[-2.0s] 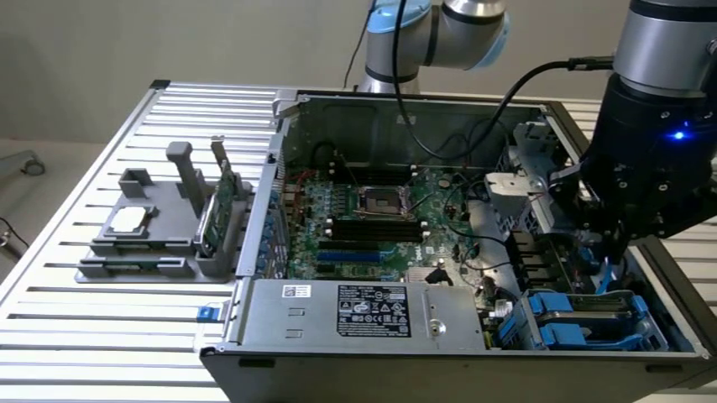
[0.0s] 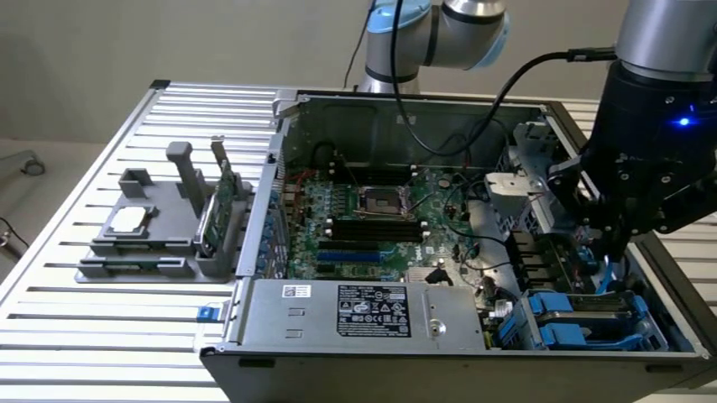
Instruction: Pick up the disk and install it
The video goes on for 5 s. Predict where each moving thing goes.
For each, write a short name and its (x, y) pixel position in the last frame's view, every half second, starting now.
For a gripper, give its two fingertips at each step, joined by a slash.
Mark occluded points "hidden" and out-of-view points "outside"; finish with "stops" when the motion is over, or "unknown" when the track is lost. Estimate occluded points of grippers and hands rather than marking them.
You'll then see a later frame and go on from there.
gripper: (609, 255)/(600, 254) (610, 256)/(601, 255) (613, 261)/(604, 260) (618, 269)/(609, 268) (623, 279)/(614, 278) (620, 286)/(611, 285) (619, 293)/(610, 292) (621, 297)/(607, 295) (632, 299)/(595, 294) stops

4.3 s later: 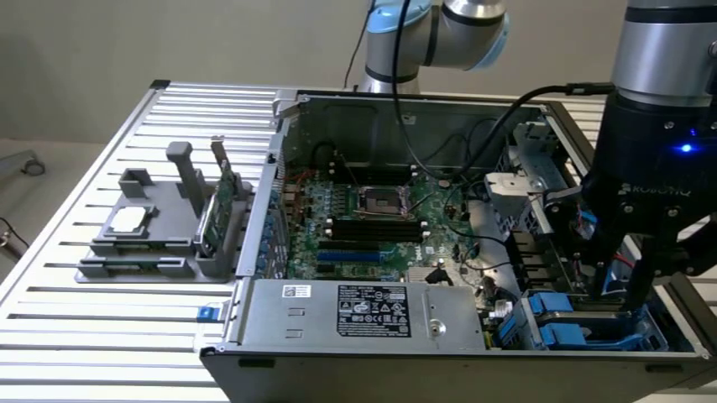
gripper: (632, 300)/(595, 294) (631, 301)/(595, 295) (632, 302)/(596, 295) (639, 302)/(602, 295) (648, 302)/(611, 294) (652, 301)/(615, 293) (649, 301)/(613, 292) (643, 300)/(607, 291) stops

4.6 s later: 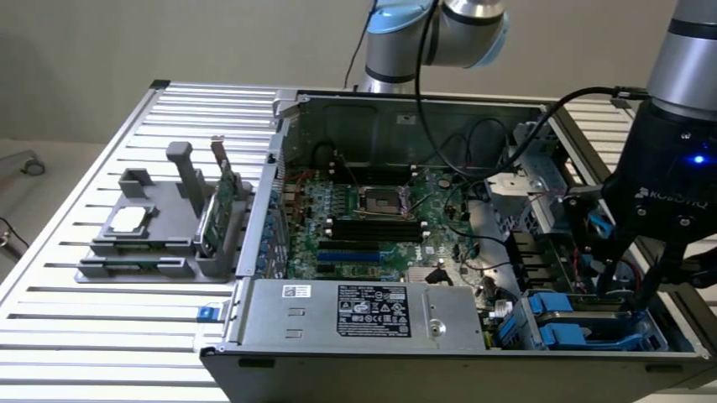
gripper: (638, 302)/(604, 291) (639, 303)/(604, 291) (647, 304)/(612, 291) (655, 308)/(619, 295) (659, 314)/(623, 301) (653, 309)/(618, 296) (650, 307)/(616, 293) (653, 311)/(618, 297) (655, 315)/(621, 300) (657, 319)/(622, 303) (657, 321)/(622, 305)

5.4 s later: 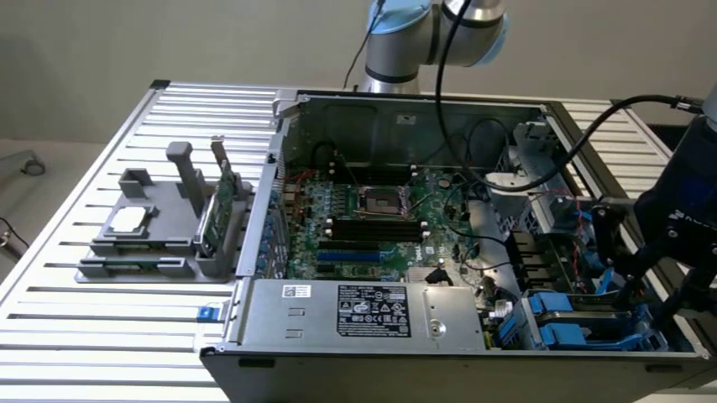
gripper: (656, 322)/(621, 304) (652, 321)/(618, 302) (647, 318)/(615, 298) (643, 315)/(612, 295) (641, 315)/(611, 293) (639, 315)/(610, 292) (638, 314)/(610, 292) (637, 315)/(610, 292) (638, 315)/(612, 292) stops

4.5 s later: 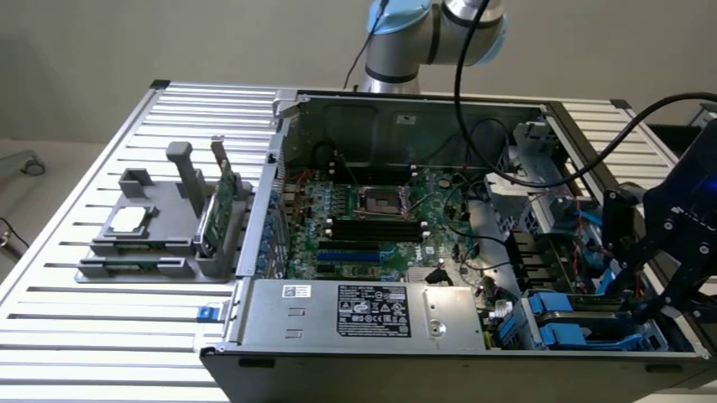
gripper: (643, 317)/(616, 294) (643, 317)/(616, 293) (641, 314)/(615, 290) (644, 317)/(618, 292) (643, 317)/(618, 292) (645, 320)/(620, 294) (646, 322)/(621, 297) (644, 321)/(624, 300) (642, 320)/(626, 303) (641, 320)/(626, 303) (636, 315)/(631, 308)

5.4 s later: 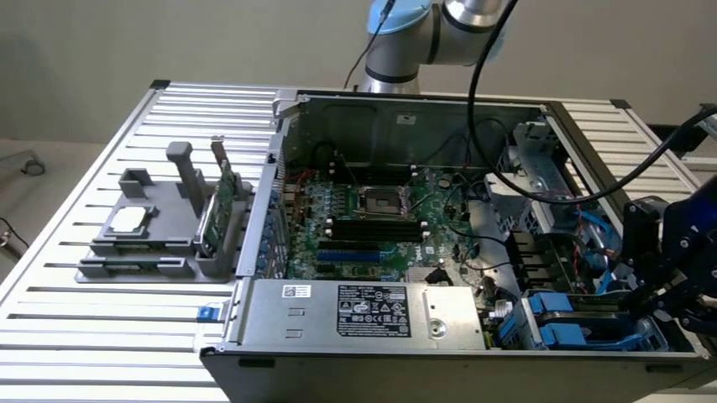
gripper: (635, 314)/(630, 308) (632, 313)/(626, 307) (629, 312)/(624, 305) (627, 311)/(622, 304) (619, 312)/(614, 305) (612, 312)/(606, 305) (603, 313)/(598, 306) (596, 305)/(591, 299) (600, 313)/(595, 306) (603, 314)/(597, 308) (598, 307)/(593, 301)

